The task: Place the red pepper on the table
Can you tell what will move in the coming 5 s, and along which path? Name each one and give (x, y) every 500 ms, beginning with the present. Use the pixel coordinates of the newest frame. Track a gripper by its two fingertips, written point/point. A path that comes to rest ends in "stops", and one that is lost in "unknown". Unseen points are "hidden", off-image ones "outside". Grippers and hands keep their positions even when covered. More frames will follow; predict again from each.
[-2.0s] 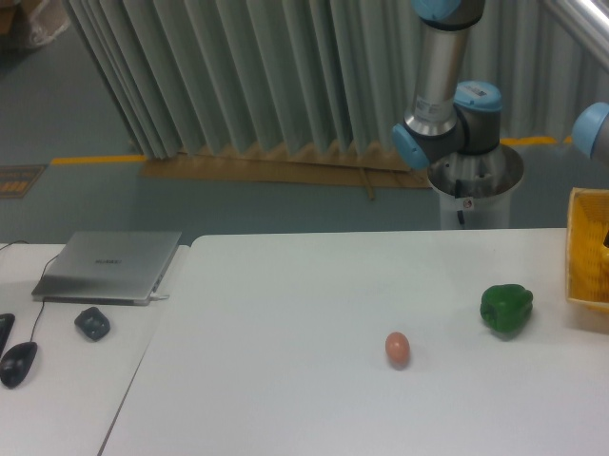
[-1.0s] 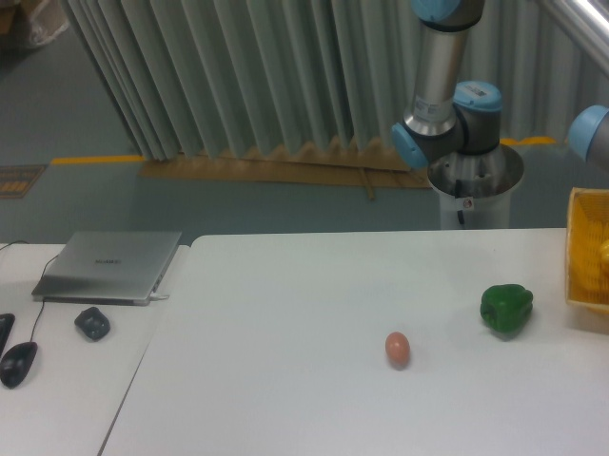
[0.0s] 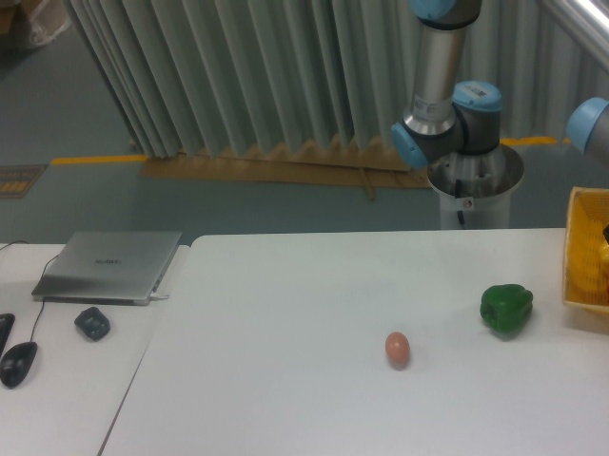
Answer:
gripper: outside outside outside outside/(607, 259) outside/(607, 263) outside outside outside outside outside/(600, 268) outside

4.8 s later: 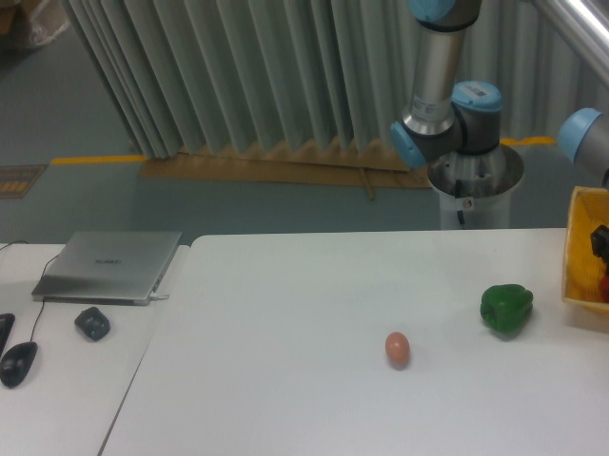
red bell pepper: (606, 288) (607, 282) (601, 270) (581, 269) (538, 301) (510, 333) (507, 347) (509, 358) (511, 368) (530, 377) (534, 377)
gripper: outside outside outside (605, 265)/(584, 250) (550, 303)/(527, 290) (523, 337)/(500, 325) (517, 353)/(495, 341) (515, 364)/(494, 352) (523, 366)/(487, 346) (530, 364)/(486, 339) (528, 339)/(484, 314)

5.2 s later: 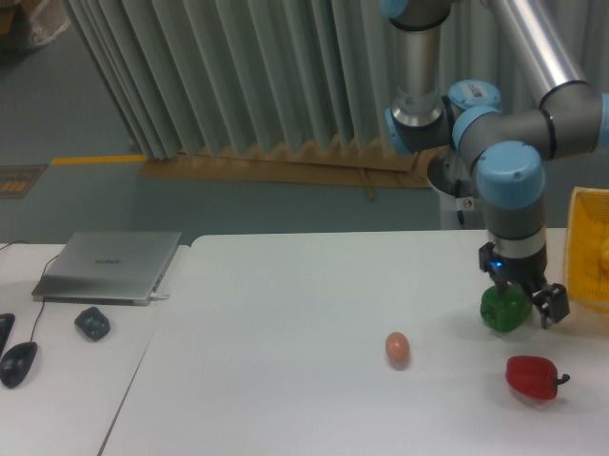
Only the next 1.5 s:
gripper: (545, 326)/(504, 296) (583, 297)/(553, 260) (607, 278)/(580, 241) outside/(602, 232)

